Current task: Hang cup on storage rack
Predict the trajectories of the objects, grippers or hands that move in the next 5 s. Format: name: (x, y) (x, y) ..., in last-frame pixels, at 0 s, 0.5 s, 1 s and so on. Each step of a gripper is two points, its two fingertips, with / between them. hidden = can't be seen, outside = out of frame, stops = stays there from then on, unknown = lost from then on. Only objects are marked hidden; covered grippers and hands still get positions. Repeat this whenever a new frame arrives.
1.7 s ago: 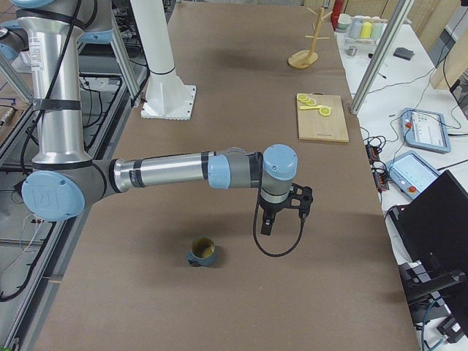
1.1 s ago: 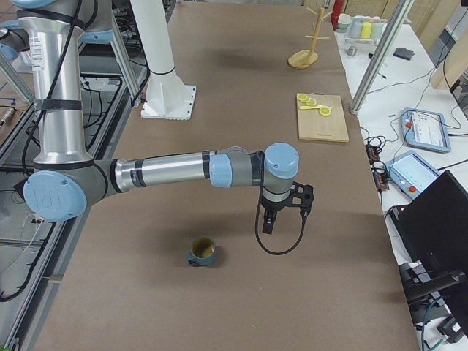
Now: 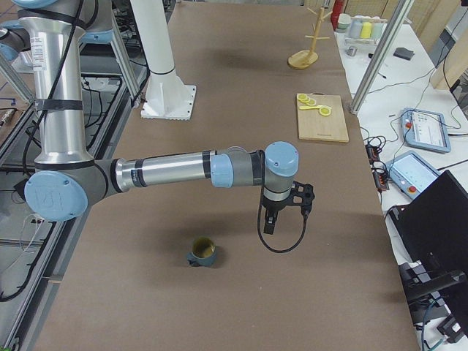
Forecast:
blue mug with yellow interior: (203, 252) (203, 252) (203, 252) hidden hidden hidden hidden (203, 252) (203, 252) (224, 215) (252, 166)
robot's right gripper: (273, 205)/(269, 230) (266, 207)/(264, 232) (229, 216)/(228, 242) (210, 241)/(209, 267) (206, 250)/(205, 276) (212, 247)/(211, 273) (213, 242)/(212, 268) (211, 245)/(211, 264) (209, 254)/(209, 256) (228, 225)/(228, 226) (266, 171)/(265, 171)

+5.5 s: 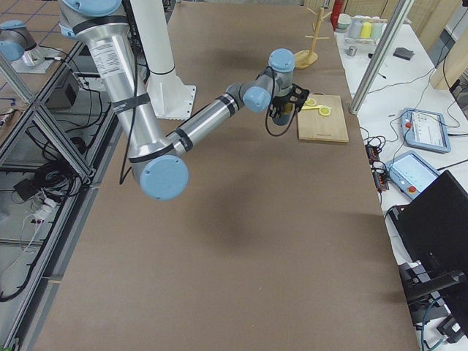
blue mug with yellow interior: (283, 113) (264, 105) (251, 100) (252, 101) (253, 102) (254, 102) (254, 102) (254, 102) hidden hidden hidden
robot's left gripper: outside outside outside outside outside outside (273, 12)/(269, 16) (258, 44)/(251, 50) (253, 71)/(245, 78) (245, 84)/(236, 90) (246, 91)/(238, 97)
robot's right gripper: (276, 108)/(276, 108) (256, 98)/(256, 98) (247, 98)/(247, 99) (251, 98)/(250, 99) (254, 95)/(250, 99) (266, 84)/(256, 96) (278, 94)/(267, 107) (282, 111)/(272, 126) (283, 123)/(274, 138) (285, 127)/(276, 142) (286, 127)/(276, 143)

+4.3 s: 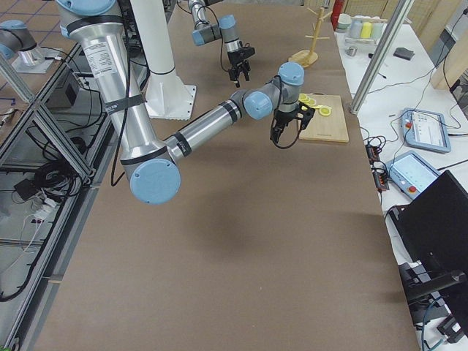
blue mug with yellow interior: hidden hidden hidden hidden hidden (256, 100) (265, 90) (283, 71) (300, 52) (311, 41) (321, 33)
robot's left gripper: (247, 80)/(239, 86) (245, 89)/(236, 95) (246, 93)/(238, 99) (246, 95)/(240, 100) (248, 95)/(242, 99) (248, 96)/(245, 98) (256, 90)/(254, 91) (272, 70)/(271, 70) (288, 51)/(289, 51) (304, 43)/(306, 42) (312, 34)/(314, 32)
robot's right gripper: (285, 126)/(276, 141) (286, 127)/(276, 143) (286, 127)/(276, 143) (286, 127)/(276, 143) (286, 128)/(276, 143) (286, 129)/(276, 145) (285, 129)/(276, 145) (288, 119)/(279, 135) (290, 116)/(282, 132) (290, 113)/(283, 129) (291, 111)/(284, 127)

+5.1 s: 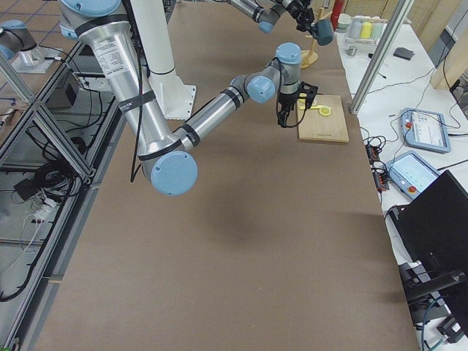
robot's left gripper: (314, 32)/(315, 29) (316, 24)/(318, 20) stops

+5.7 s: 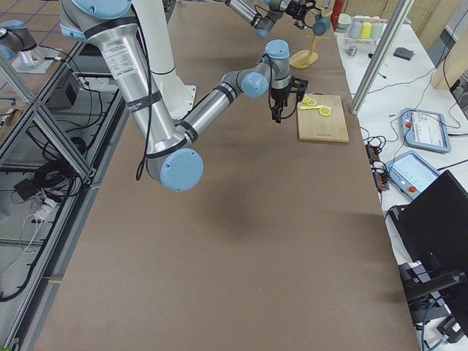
robot's left gripper: (312, 26)/(320, 10) (313, 20)/(322, 3) (312, 4)/outside outside outside outside outside outside outside outside outside
robot's right gripper: (285, 107)/(279, 122) (284, 107)/(278, 122) (283, 106)/(277, 121) (282, 105)/(276, 121) (281, 107)/(275, 122) (281, 107)/(275, 123) (282, 112)/(275, 127) (282, 131)/(277, 148) (276, 178)/(273, 200) (270, 212)/(266, 237) (269, 219)/(264, 245)

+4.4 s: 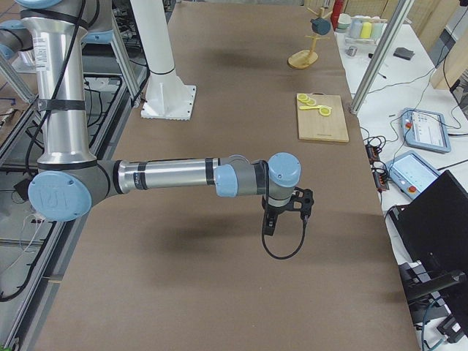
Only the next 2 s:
robot's right gripper: (272, 207)/(268, 232) (269, 220)/(264, 246) (269, 214)/(265, 239) stops

